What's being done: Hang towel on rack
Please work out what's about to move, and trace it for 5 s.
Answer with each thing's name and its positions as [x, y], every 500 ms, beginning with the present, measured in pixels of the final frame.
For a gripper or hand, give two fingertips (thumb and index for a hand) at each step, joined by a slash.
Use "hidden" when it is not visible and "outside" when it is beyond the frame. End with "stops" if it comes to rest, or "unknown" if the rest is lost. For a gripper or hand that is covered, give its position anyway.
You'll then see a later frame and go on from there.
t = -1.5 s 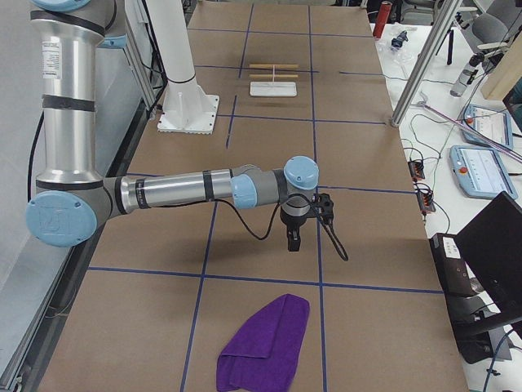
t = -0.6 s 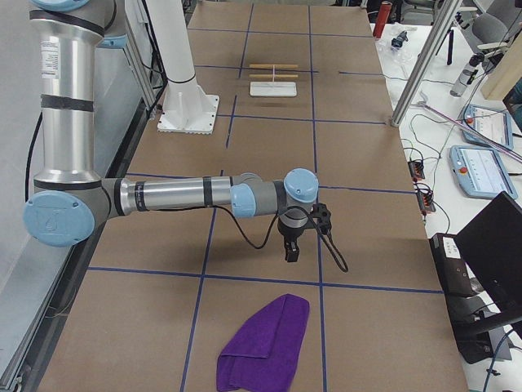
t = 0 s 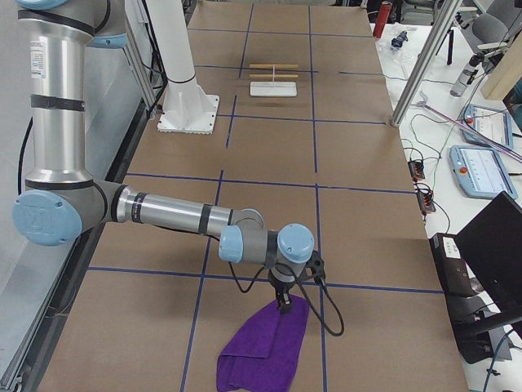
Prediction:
purple towel: [266, 348] [266, 348] [266, 348] [266, 348] [266, 348] [266, 348] [266, 348] [267, 344] [275, 305] [283, 266] [285, 222]
right gripper: [284, 313]/[286, 309] [278, 334]/[281, 329] [273, 354]/[276, 350] [268, 375]/[270, 370] [267, 377]/[269, 372] [266, 379]/[268, 374] [269, 373]/[271, 369] [273, 362]/[275, 359] [282, 303]/[283, 300] [291, 244]/[291, 241] [292, 192]/[293, 188]

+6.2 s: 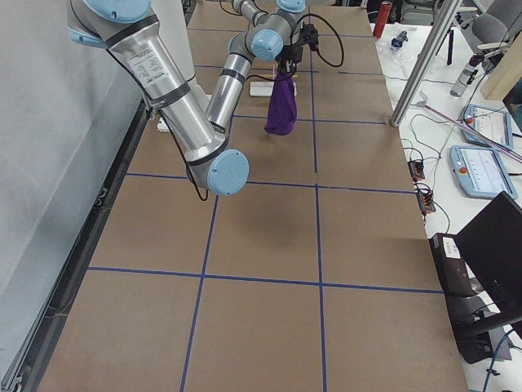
purple towel: [281, 106] [281, 104] [280, 101] [279, 100] [277, 99] [275, 97] [272, 95] [273, 85] [275, 73] [279, 62] [279, 65]
right gripper: [287, 73]/[288, 71] [289, 74]/[290, 71] [290, 75]/[291, 72] [288, 74]/[289, 71] [286, 75]/[287, 72] [286, 88]/[287, 85] [286, 102]/[287, 98] [291, 126]/[292, 123] [296, 145]/[297, 141] [300, 154]/[301, 150] [300, 156]/[302, 152]
left gripper: [277, 63]/[280, 61] [277, 65]/[280, 64] [277, 68]/[281, 66] [277, 68]/[280, 67] [276, 69]/[279, 68] [273, 68]/[276, 67] [270, 67]/[273, 66] [274, 54]/[276, 53] [278, 41]/[281, 40] [282, 35]/[284, 34] [282, 39]/[284, 38]

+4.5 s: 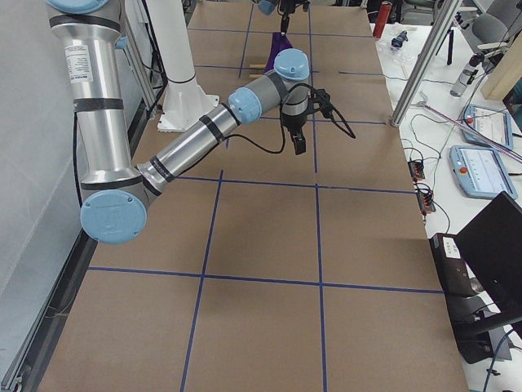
purple towel: [279, 61] [279, 65] [280, 69] [281, 74] [282, 79] stops
right gripper: [300, 154]/[301, 150] [300, 156]/[302, 152] [305, 192]/[306, 188] [310, 233]/[311, 228] [316, 273]/[316, 268] [313, 280]/[313, 275] [309, 283]/[310, 278] [305, 285]/[306, 280] [304, 284]/[305, 279] stops
human hand: outside outside outside outside outside outside outside [99, 106]/[102, 111] [118, 67]/[122, 73] [142, 20]/[146, 28] outside

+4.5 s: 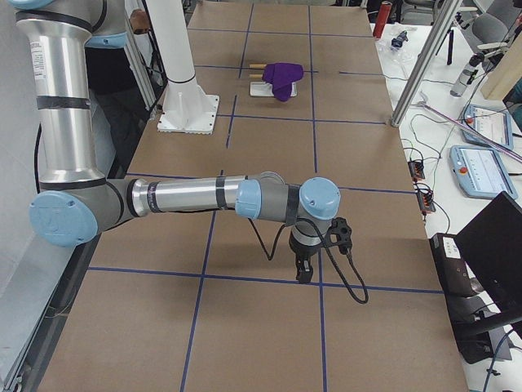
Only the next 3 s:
right gripper: [303, 283]/[305, 278] [300, 286]/[302, 281] [297, 288]/[299, 283] [299, 278]/[300, 273] [300, 269]/[302, 264] [301, 263]/[302, 258] [301, 261]/[302, 256]

